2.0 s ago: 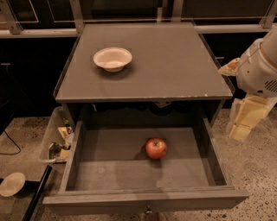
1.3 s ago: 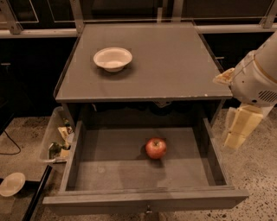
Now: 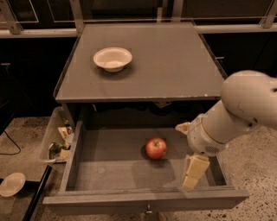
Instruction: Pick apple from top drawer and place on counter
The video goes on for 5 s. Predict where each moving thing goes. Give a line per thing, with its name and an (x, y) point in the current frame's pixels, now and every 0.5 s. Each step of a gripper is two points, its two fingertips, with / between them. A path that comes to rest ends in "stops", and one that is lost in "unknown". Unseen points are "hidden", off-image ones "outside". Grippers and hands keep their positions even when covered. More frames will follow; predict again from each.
robot gripper: (175, 128)/(185, 191) (171, 132)/(178, 191) (169, 129)/(175, 186) (167, 124)/(169, 176) (164, 122)/(164, 171) (161, 122)/(160, 169) (159, 123)/(158, 169) (157, 128)/(156, 168) (156, 132)/(154, 161) (157, 134)/(154, 157) (159, 133)/(156, 157)

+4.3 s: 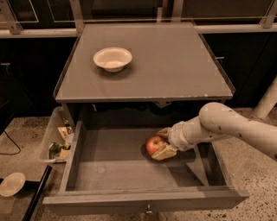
red apple: (156, 146) (158, 145) (162, 139) (168, 124) (177, 104) (179, 94) (178, 83) (176, 75) (174, 66) (171, 67) (171, 67)
robot gripper: (156, 134)/(153, 158) (158, 133)/(155, 157) (161, 127)/(159, 151) (167, 111)/(166, 137) (175, 91)/(174, 119) (176, 80)/(176, 109) (176, 70)/(175, 97) (174, 62)/(173, 87) (173, 55)/(171, 78) (170, 57)/(168, 78) (170, 57)/(168, 78)

